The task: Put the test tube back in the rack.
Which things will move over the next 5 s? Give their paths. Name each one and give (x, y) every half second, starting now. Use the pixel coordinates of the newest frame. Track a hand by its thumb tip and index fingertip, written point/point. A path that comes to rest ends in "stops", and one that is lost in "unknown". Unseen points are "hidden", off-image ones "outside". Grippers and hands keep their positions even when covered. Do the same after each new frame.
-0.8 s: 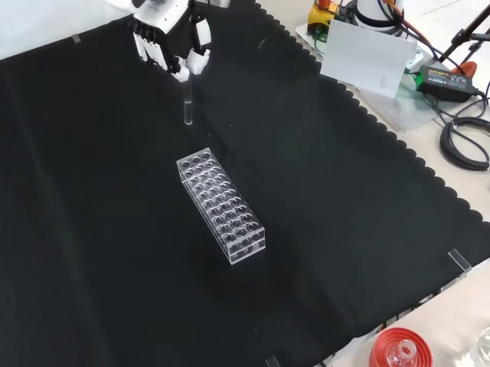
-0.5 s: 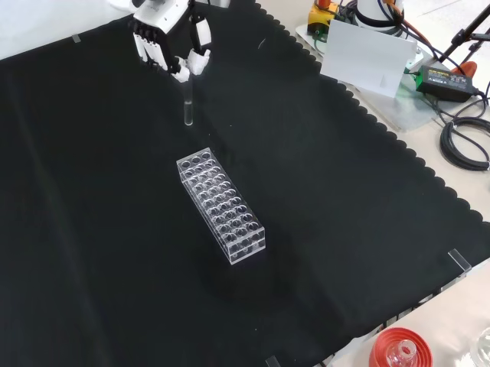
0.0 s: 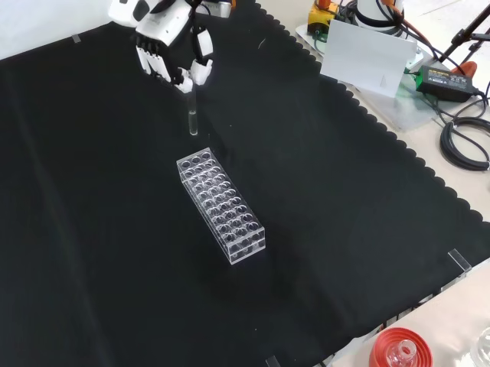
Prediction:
clear test tube: (191, 108) (194, 118) (193, 126) (197, 127) (200, 129) (196, 132) (195, 135) (194, 137) (193, 140) (193, 143) (194, 146)
white five-fingered robot hand: (198, 82)/(188, 89) (199, 93)/(190, 101) (197, 102)/(188, 111) (201, 103)/(193, 112) (203, 106)/(195, 115) (199, 109)/(191, 118) (198, 111)/(189, 120) (196, 113)/(188, 122) (196, 116)/(187, 125) (196, 120)/(188, 129) (197, 124)/(189, 133)

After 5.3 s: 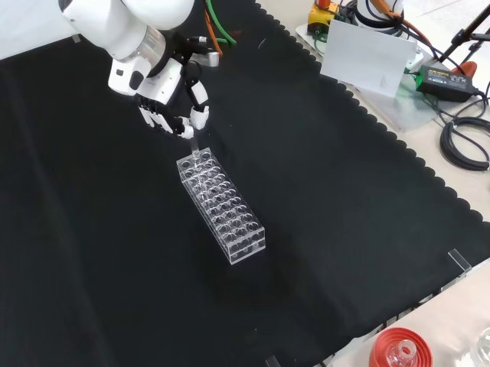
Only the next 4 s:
clear test tube: (194, 148) (194, 152) (195, 154) (197, 157) stops
white five-fingered robot hand: (198, 126)/(189, 135) (197, 130)/(189, 139) (199, 135)/(191, 144) (202, 140)/(194, 149) (205, 144)/(196, 155) (210, 144)/(190, 162) (214, 143)/(185, 168) (213, 136)/(179, 164) (206, 119)/(165, 148)

